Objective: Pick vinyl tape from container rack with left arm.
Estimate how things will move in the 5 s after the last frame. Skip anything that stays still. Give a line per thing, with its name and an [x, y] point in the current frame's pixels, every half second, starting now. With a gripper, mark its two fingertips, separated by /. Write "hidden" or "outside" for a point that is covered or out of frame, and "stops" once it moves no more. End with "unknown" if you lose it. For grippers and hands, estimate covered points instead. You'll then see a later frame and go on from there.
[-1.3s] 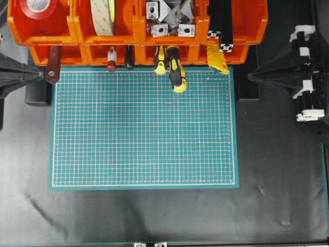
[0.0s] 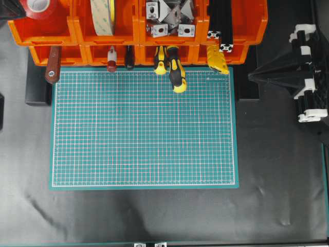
red vinyl tape roll: [39, 5] [39, 5] [39, 5] [40, 5] [39, 5] [39, 19] [88, 95] [115, 129] [123, 129] [130, 129] hidden
robot's left gripper: [29, 14]/[29, 19] outside/[41, 42] [51, 5]/[52, 47] [50, 8]/[52, 38] [49, 5]/[49, 19] [35, 48]/[31, 66] [100, 132]/[95, 146] [119, 140]/[115, 151] [129, 137]/[126, 147] [133, 137]/[130, 147] [137, 124]/[128, 157]
robot's right gripper: [253, 78]/[253, 71] [254, 86]/[253, 79] [255, 93]/[254, 86] [256, 97]/[255, 90] [257, 102]/[256, 95] [258, 102]/[256, 94] [261, 103]/[259, 96] [267, 101]/[265, 94] stops

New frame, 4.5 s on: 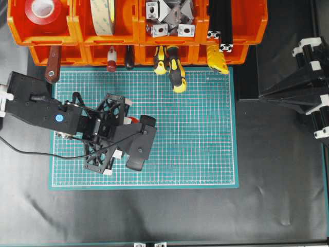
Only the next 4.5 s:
robot's left gripper: [133, 137]/[130, 147] [138, 124]/[128, 157] [110, 104]/[102, 146] [49, 81]/[37, 128] [5, 62]/outside [10, 61]/outside [13, 63]/outside [14, 64]/[1, 111] stops
robot's right gripper: [268, 100]/[266, 93] [268, 100]/[266, 92] [266, 100]/[264, 93] [265, 94]/[263, 87] [272, 91]/[271, 84] [273, 91]/[272, 84] [276, 90]/[274, 82] stops

